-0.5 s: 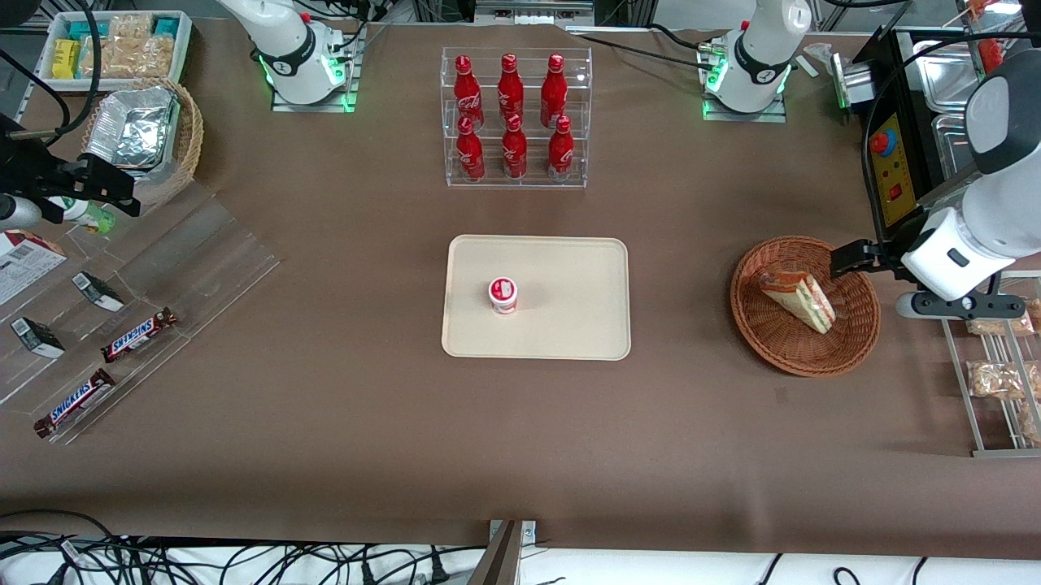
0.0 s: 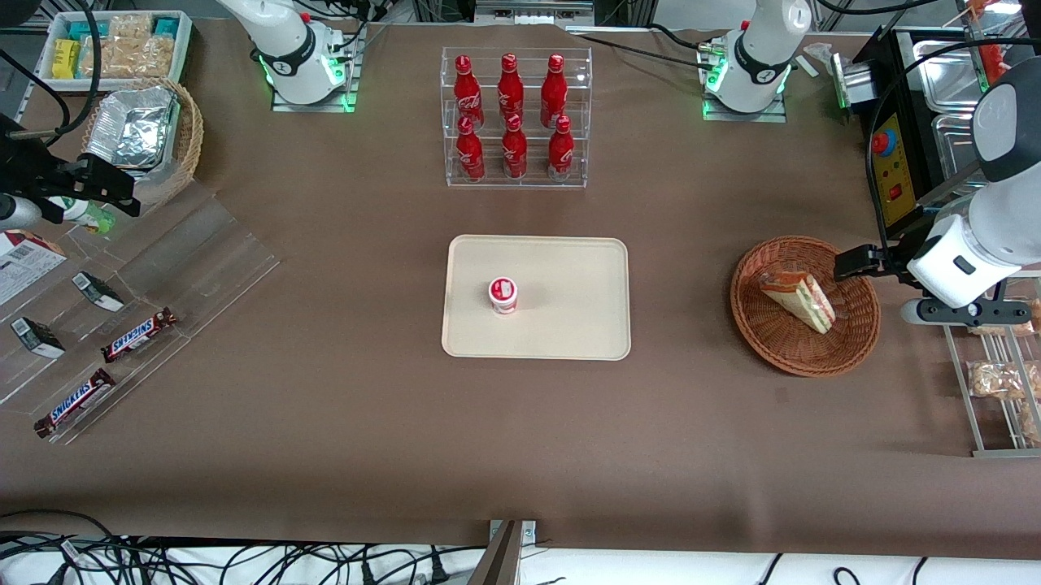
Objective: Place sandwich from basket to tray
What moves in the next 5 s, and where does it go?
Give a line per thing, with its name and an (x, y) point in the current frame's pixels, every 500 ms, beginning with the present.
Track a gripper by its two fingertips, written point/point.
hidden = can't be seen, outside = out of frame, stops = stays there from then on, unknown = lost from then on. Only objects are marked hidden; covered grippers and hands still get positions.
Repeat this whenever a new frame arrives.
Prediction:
wrapped triangular sandwich: (799, 299) (799, 299) (799, 299) (799, 299) (799, 299) (799, 299) (799, 299) (799, 299) (790, 298) (772, 295) (732, 291)
gripper: (838, 275)/(897, 276) (841, 281)/(894, 272) (830, 298)/(870, 272) (815, 310)/(842, 275) (799, 304)/(824, 268) (785, 299)/(808, 265) (789, 293)/(800, 276) (787, 301)/(810, 267) (792, 295)/(803, 278) (794, 285)/(804, 276) (725, 267)/(740, 259)

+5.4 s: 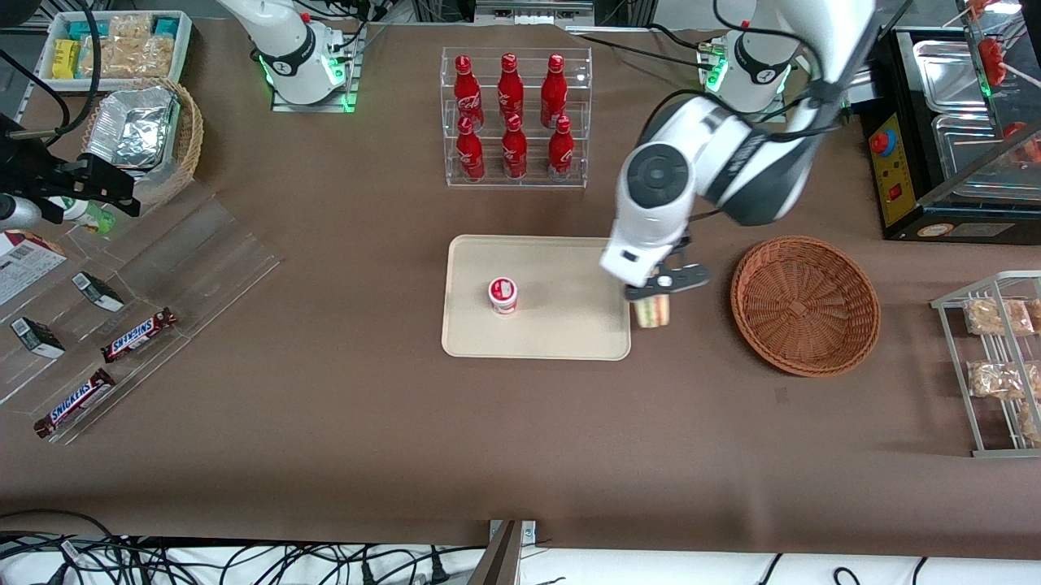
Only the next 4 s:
wrapped triangular sandwich: (651, 292) (582, 289) stops
gripper: (635, 264)/(651, 259) (576, 265)/(591, 263) (579, 272)/(594, 270) (578, 273)/(594, 271) (566, 282)/(606, 274) (615, 296)/(664, 275) (741, 314)/(788, 282) (802, 317)/(857, 297) (835, 295)/(893, 298)

